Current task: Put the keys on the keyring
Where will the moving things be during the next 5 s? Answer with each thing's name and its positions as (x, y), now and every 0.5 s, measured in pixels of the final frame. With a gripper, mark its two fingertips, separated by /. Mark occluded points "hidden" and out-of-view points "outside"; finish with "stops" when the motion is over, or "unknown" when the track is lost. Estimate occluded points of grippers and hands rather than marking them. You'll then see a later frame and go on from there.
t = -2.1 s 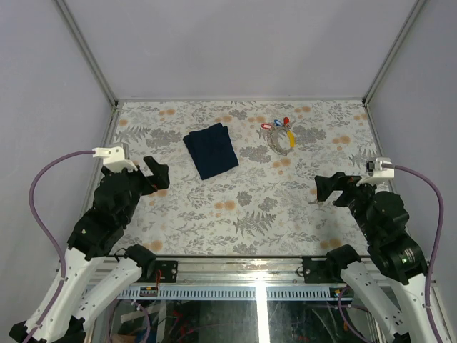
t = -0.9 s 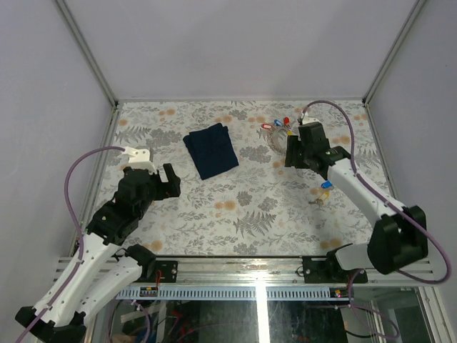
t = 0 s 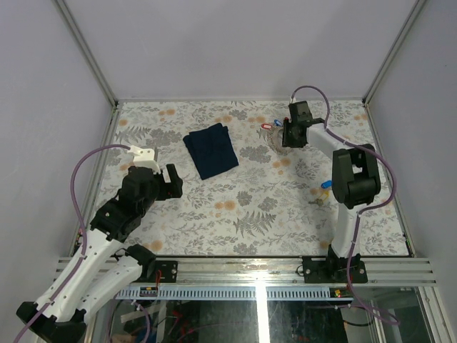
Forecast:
large keyring with coloured tags: (279, 136) (279, 136) (279, 136) (282, 139) (294, 149) (292, 153) (270, 163) (265, 185) (270, 185) (268, 193) (271, 211)
robot's left gripper: (158, 181)/(181, 180) (159, 181)/(182, 180) (159, 181)/(182, 181) (158, 181)/(183, 181) (156, 175)/(181, 174) (175, 157)/(198, 165) (207, 149)/(223, 166) (240, 160)/(247, 176) (254, 163)/(257, 179) (268, 173)/(269, 183) (275, 177)/(275, 182)
robot's right gripper: (285, 146)/(292, 146) (287, 151)/(292, 151) (287, 151)/(291, 151) (289, 152)/(289, 152) (296, 138)/(296, 138) (297, 133)/(297, 133) (276, 142)/(276, 142) (266, 159)/(266, 159) (271, 171)/(271, 171) (274, 174)/(274, 174) (274, 177)/(274, 177)

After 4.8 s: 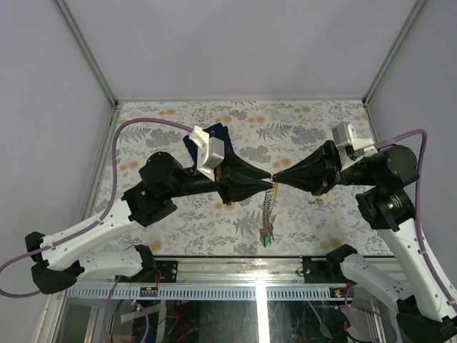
large keyring with coloured tags: (268, 212) (275, 209) (275, 192) (272, 203) (264, 214) (254, 212) (249, 200) (251, 200) (254, 200) (250, 206) (250, 196)
robot's left gripper: (272, 175)/(273, 182) (277, 178)/(277, 181) (278, 181)/(278, 181) (274, 183)/(274, 183) (265, 187)/(265, 187) (258, 188)/(258, 188) (252, 194)/(252, 194) (254, 197)/(254, 197) (255, 192)/(255, 192) (252, 186)/(252, 186) (252, 186)/(252, 186)
robot's right gripper: (274, 177)/(274, 177) (274, 178)/(274, 178) (275, 179)/(275, 179) (282, 187)/(281, 176) (288, 190)/(289, 177) (282, 188)/(283, 178) (279, 186)/(280, 178) (276, 190)/(278, 181) (271, 185)/(272, 177) (261, 190)/(262, 181) (256, 191)/(256, 183)

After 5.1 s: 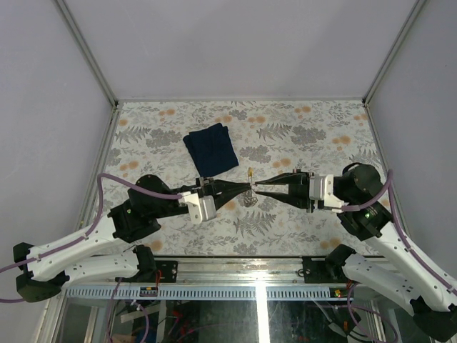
large keyring with coloured tags: (250, 191) (252, 205) (251, 202) (251, 195) (252, 196) (252, 196) (252, 200) (250, 198) (252, 192) (257, 195) (258, 197)
robot's right gripper: (255, 191)/(255, 183) (256, 187)/(256, 183) (256, 186)/(256, 186) (256, 187)/(256, 187) (255, 187)/(255, 187) (257, 191)/(258, 180) (266, 195)/(275, 158) (276, 191)/(287, 154) (279, 195)/(290, 158) stops

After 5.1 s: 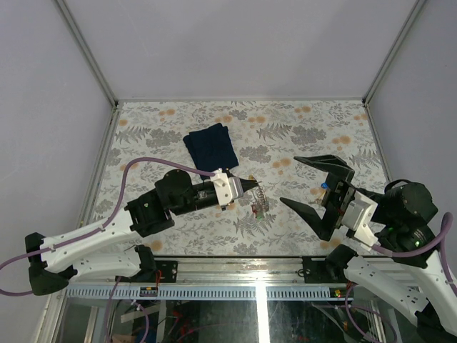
large keyring with coloured tags: (258, 198) (257, 196) (254, 193) (243, 191) (235, 188) (230, 187) stops
key with yellow tag: (320, 199) hidden hidden (320, 199) (320, 199) (320, 199) (320, 199) (320, 199) (321, 199) (322, 199) (308, 199)
robot's left gripper: (258, 183)/(258, 183) (258, 183)/(258, 183) (255, 180)/(255, 180) (244, 178)/(244, 178) (233, 172)/(233, 172) stops
robot's right gripper: (280, 196)/(293, 158) (280, 195)/(294, 157) (280, 170)/(302, 139) (270, 170)/(294, 158) (272, 181)/(294, 178) (307, 189)/(325, 189) (317, 200)/(329, 198) (317, 197)/(326, 194) (316, 199)/(322, 197) (319, 199)/(319, 199) (305, 196)/(305, 196)

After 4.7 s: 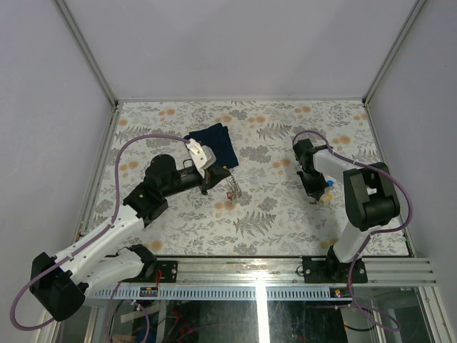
key with yellow tag: (323, 199) (296, 198) (289, 198) (289, 198) (289, 198) (288, 198) (283, 197) (280, 194) (270, 201) (277, 219) (280, 222)
robot's right gripper: (318, 199)/(318, 199) (287, 196)/(287, 196) (282, 189)/(291, 186) (279, 195)/(286, 190) (282, 198)/(288, 194) (283, 199)/(286, 197) (282, 198)/(282, 198) (280, 189)/(280, 189) (272, 197)/(272, 197) (280, 215)/(280, 215) (284, 219)/(284, 219)

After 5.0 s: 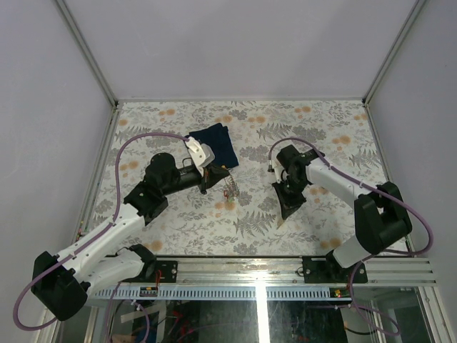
large keyring with coloured tags: (231, 184) (231, 184) (231, 184) (231, 184) (231, 184) (231, 184) (231, 184) (231, 184) (229, 178) (229, 168) (235, 176)
key with yellow tag: (281, 222) (271, 209) (271, 207) (271, 206) (271, 206) (271, 206) (271, 206) (270, 205) (270, 198) (270, 182) (269, 174)
robot's left gripper: (229, 172)/(229, 172) (230, 172)/(230, 172) (230, 172)/(230, 172) (230, 172)/(230, 172) (229, 172)/(229, 172) (229, 172)/(229, 172) (230, 172)/(230, 172) (230, 172)/(230, 172) (225, 165)/(225, 165) (223, 154)/(223, 154) (235, 164)/(235, 164)
robot's right gripper: (284, 218)/(284, 218) (276, 204)/(276, 204) (270, 198)/(276, 196) (273, 199)/(277, 198) (273, 198)/(275, 198) (273, 198)/(276, 198) (272, 199)/(275, 198) (274, 200)/(274, 200) (275, 190)/(275, 190) (272, 171)/(272, 171) (271, 167)/(271, 167)

